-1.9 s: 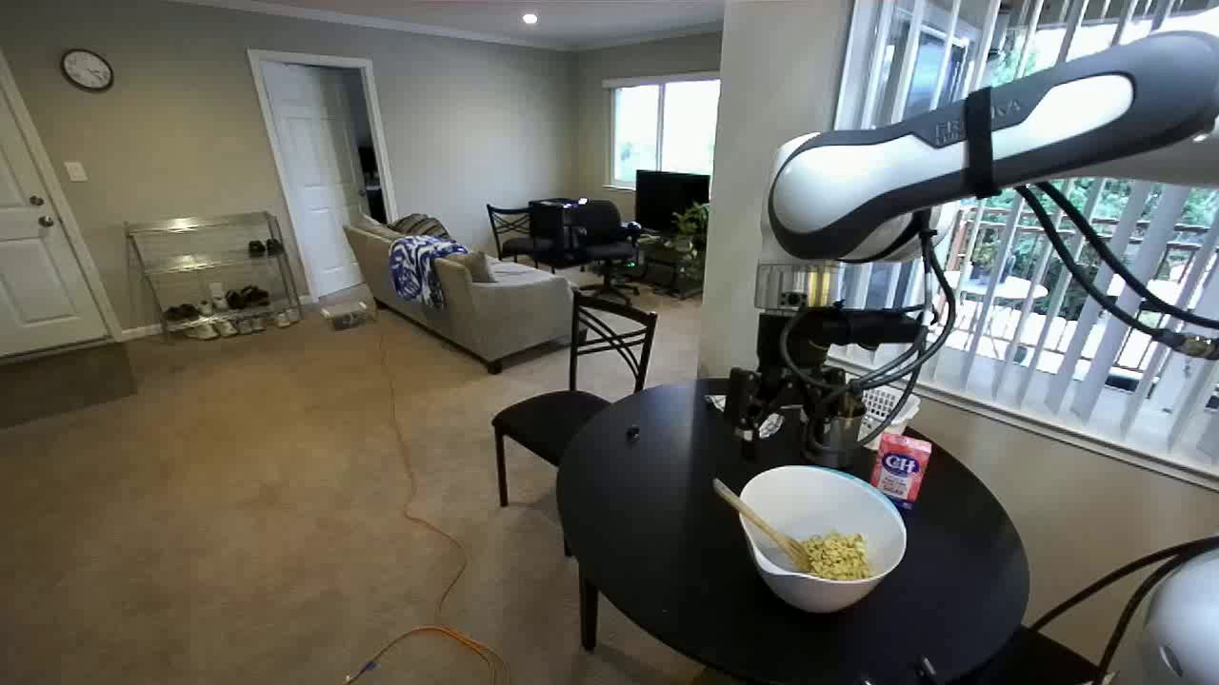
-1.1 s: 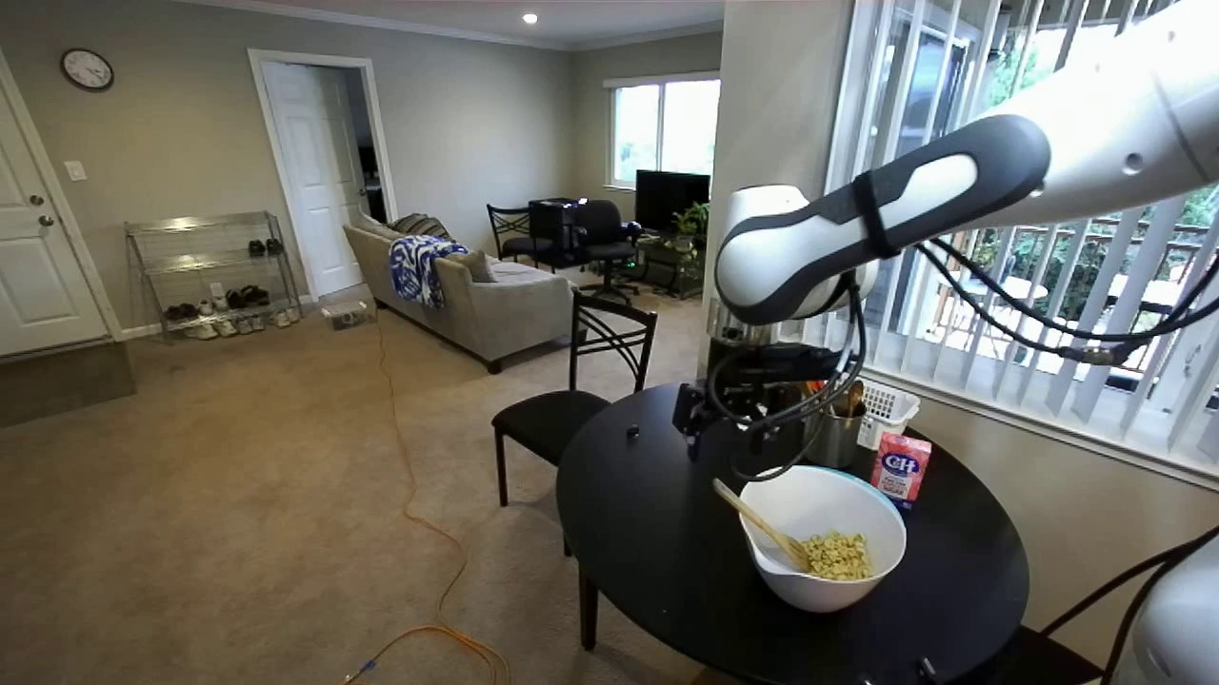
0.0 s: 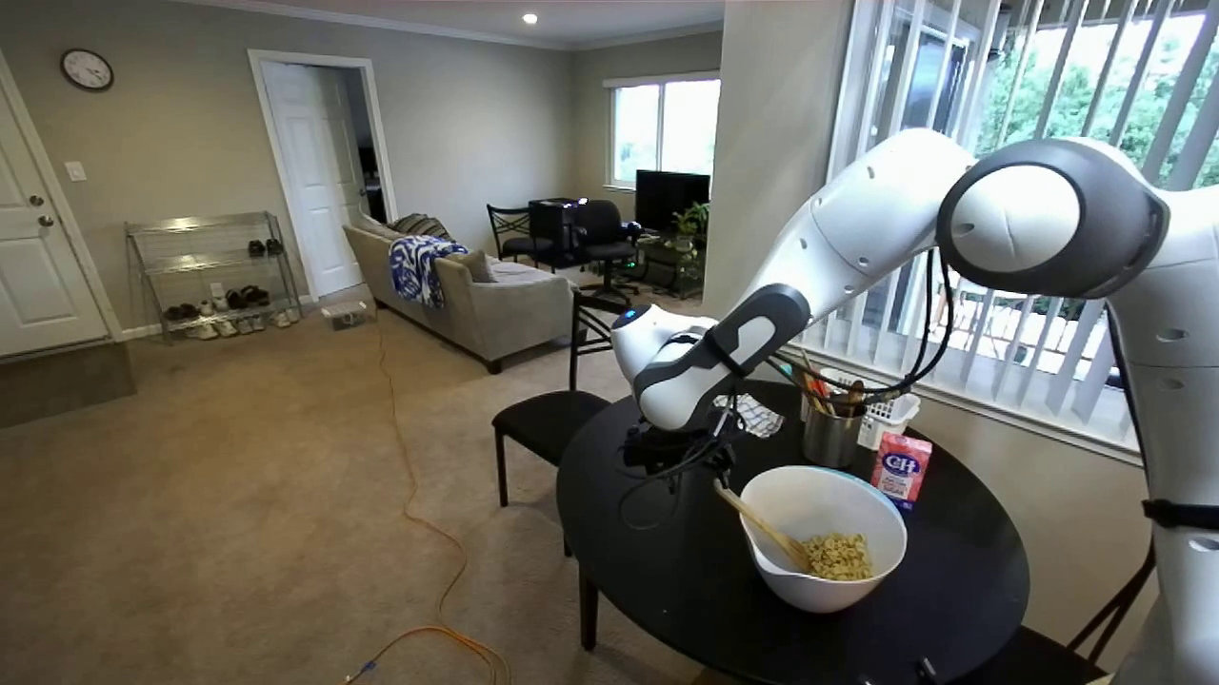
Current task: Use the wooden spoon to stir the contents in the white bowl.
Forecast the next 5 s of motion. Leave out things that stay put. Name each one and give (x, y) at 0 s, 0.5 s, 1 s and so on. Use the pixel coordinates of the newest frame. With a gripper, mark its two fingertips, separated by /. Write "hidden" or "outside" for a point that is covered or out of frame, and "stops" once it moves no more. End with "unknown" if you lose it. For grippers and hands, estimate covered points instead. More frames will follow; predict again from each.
gripper: (724, 483)/(677, 488) (730, 482)/(685, 493) (752, 484)/(710, 498) (739, 482)/(699, 499) (724, 491)/(686, 512) (709, 497)/(670, 518) (712, 496)/(675, 517) (735, 487)/(700, 505) (741, 484)/(708, 501) (755, 486)/(722, 502) (754, 486)/(721, 502)

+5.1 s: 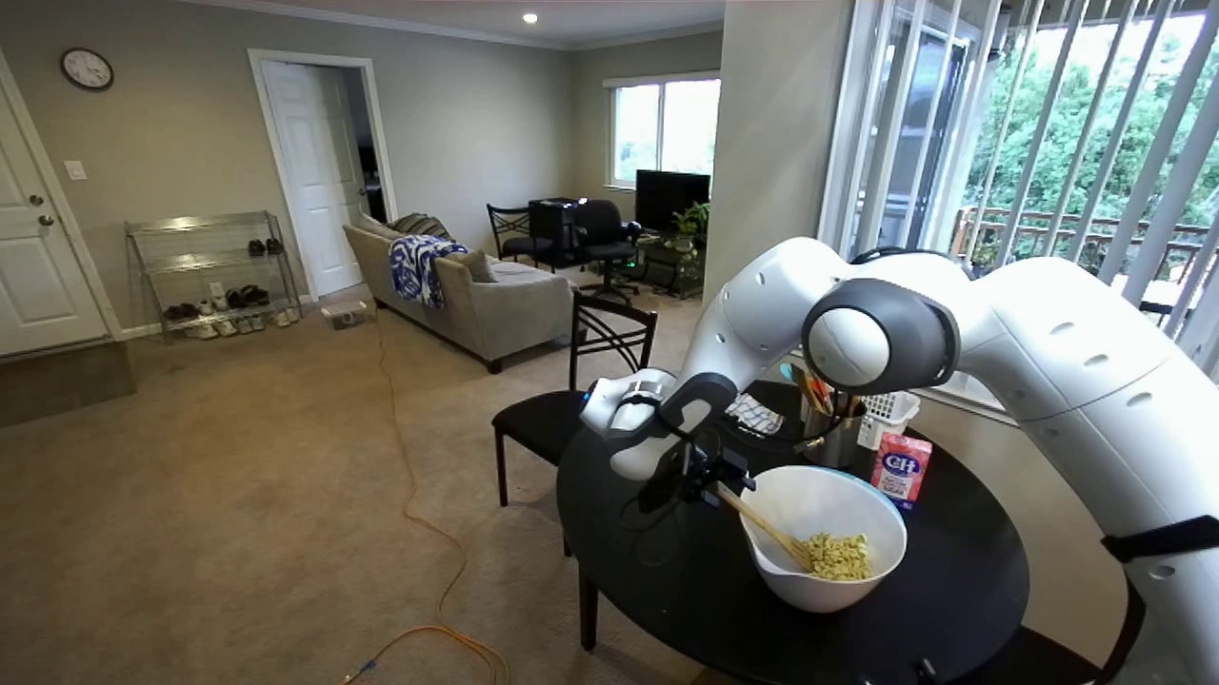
gripper: (754, 486)/(720, 502) (750, 485)/(717, 501) (748, 477)/(715, 496) (743, 481)/(710, 504) (749, 487)/(717, 511) (754, 485)/(721, 509) (751, 490)/(728, 507) (742, 493)/(736, 497) (740, 490)/(735, 493) (743, 491)/(738, 493) (773, 475)/(768, 476)

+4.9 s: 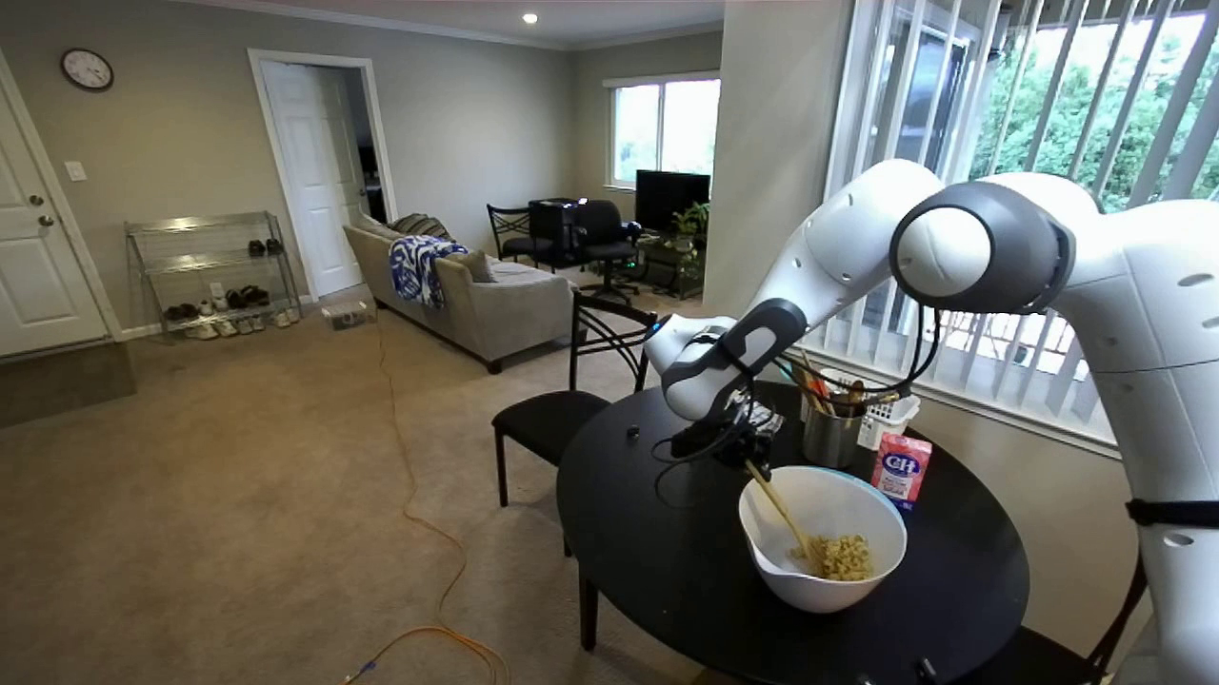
wooden spoon: (785, 514) (788, 516) (791, 518) (799, 521) (811, 524) (822, 526) (820, 518) (795, 510) (768, 511) (761, 521) (770, 527)
yellow pasta pieces: (836, 558) (834, 558) (831, 559) (831, 559) (831, 559) (831, 559) (826, 559) (819, 558) (813, 555) stops
gripper: (769, 476)/(763, 477) (793, 476)/(788, 476) (794, 474)/(789, 472) (798, 479)/(796, 476) (815, 494)/(814, 490) (820, 497)/(820, 493) (829, 486)/(827, 482) (785, 474)/(783, 469) (753, 478)/(751, 474) (741, 486)/(739, 482) (752, 494)/(750, 491)

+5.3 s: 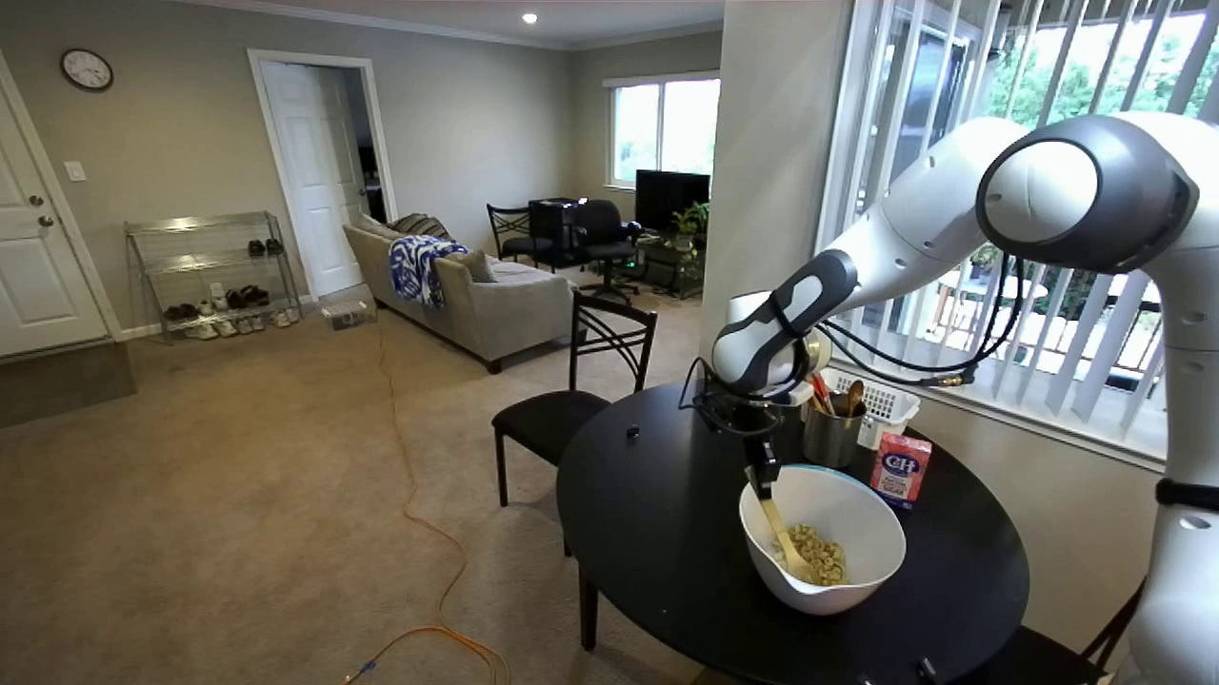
wooden spoon: (781, 529) (795, 526) (783, 516) (764, 514) (756, 519) (760, 523) (773, 530) (793, 538) (799, 537) (783, 522) (754, 515)
gripper: (765, 497)/(763, 494) (782, 500)/(779, 497) (768, 488)/(764, 485) (739, 488)/(737, 484) (733, 489)/(732, 486) (739, 489)/(739, 486) (749, 497)/(749, 493) (769, 504)/(768, 501) (773, 506)/(772, 502) (759, 494)/(757, 490) (729, 485)/(726, 480)

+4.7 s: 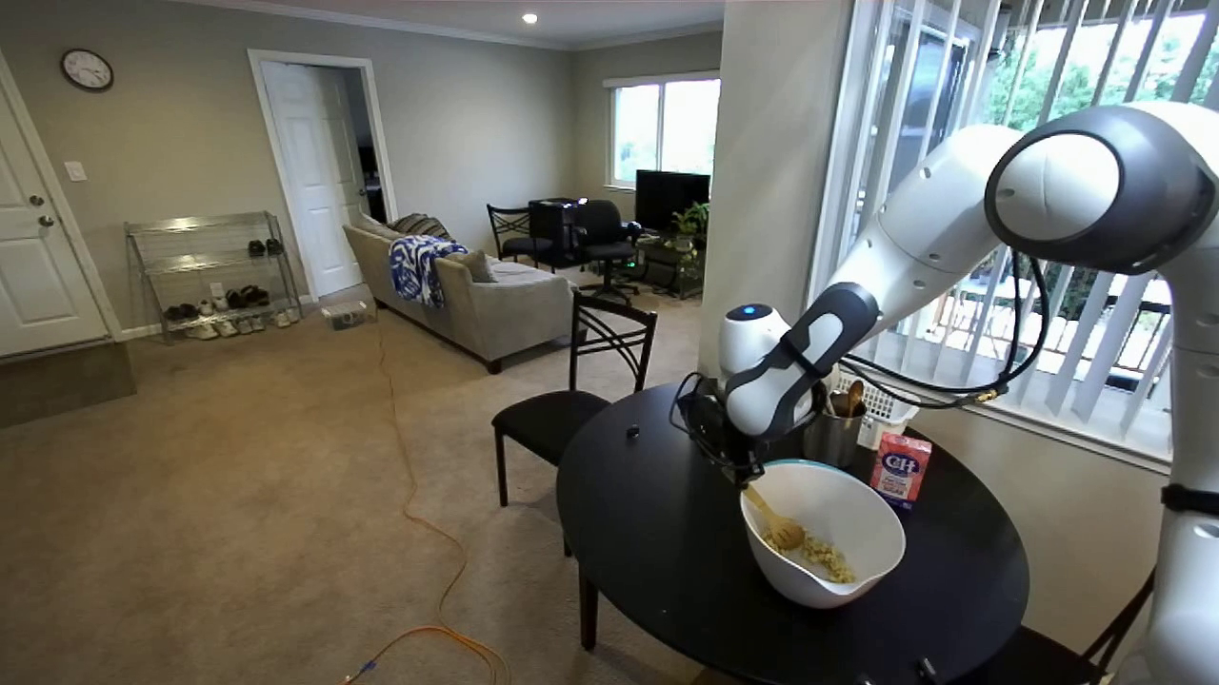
wooden spoon: (766, 512) (744, 517) (748, 520) (754, 523) (763, 526) (779, 527) (777, 515) (759, 503) (740, 511) (743, 516) (759, 521)
yellow pasta pieces: (810, 556) (799, 547) (796, 547) stops
gripper: (742, 487)/(740, 483) (717, 490)/(714, 486) (714, 488)/(713, 484) (720, 488)/(720, 485) (739, 496)/(739, 492) (752, 500)/(751, 496) (747, 492)/(745, 488) (725, 484)/(723, 479) (705, 483)/(704, 478) (710, 480)/(709, 475) (732, 489)/(732, 485)

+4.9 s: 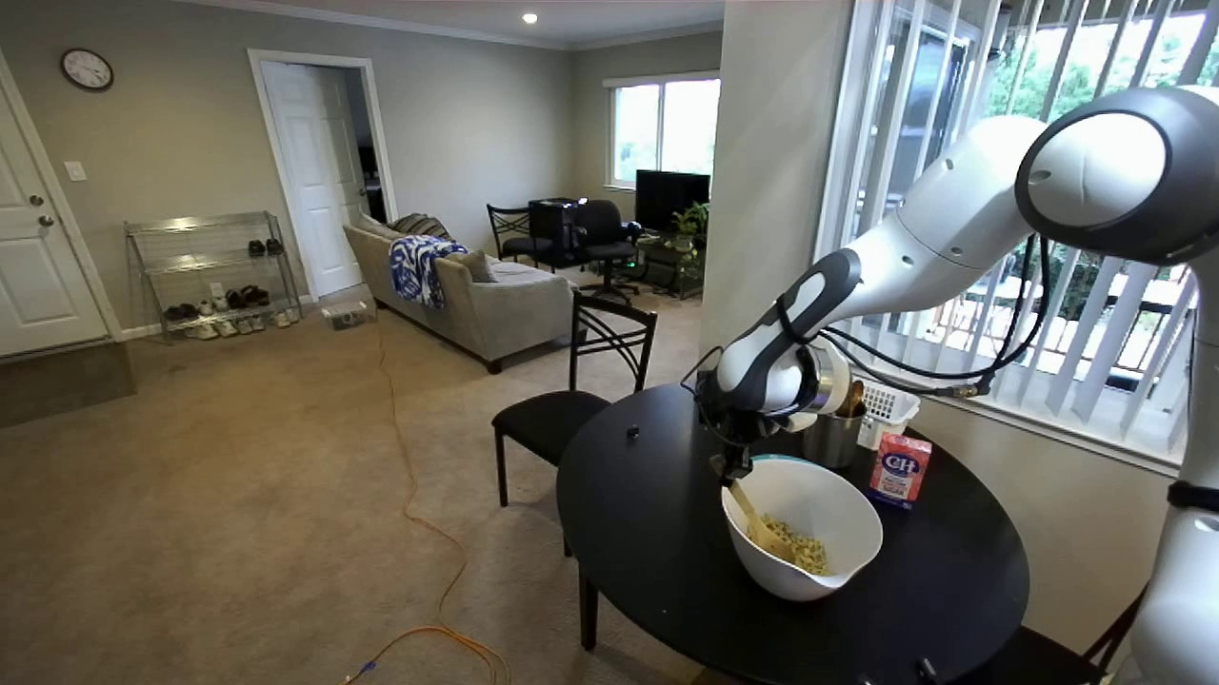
wooden spoon: (754, 518) (772, 529) (787, 523) (768, 519) (749, 515) (744, 514) (765, 521) (786, 528) (791, 522) (774, 510) (755, 508)
gripper: (725, 485)/(725, 481) (745, 500)/(744, 496) (752, 502)/(750, 498) (724, 486)/(722, 482) (702, 480)/(701, 475) (716, 477)/(716, 473) (742, 491)/(743, 487) (763, 499)/(763, 494) (765, 495)/(764, 490) (749, 489)/(747, 484) (727, 487)/(725, 482)

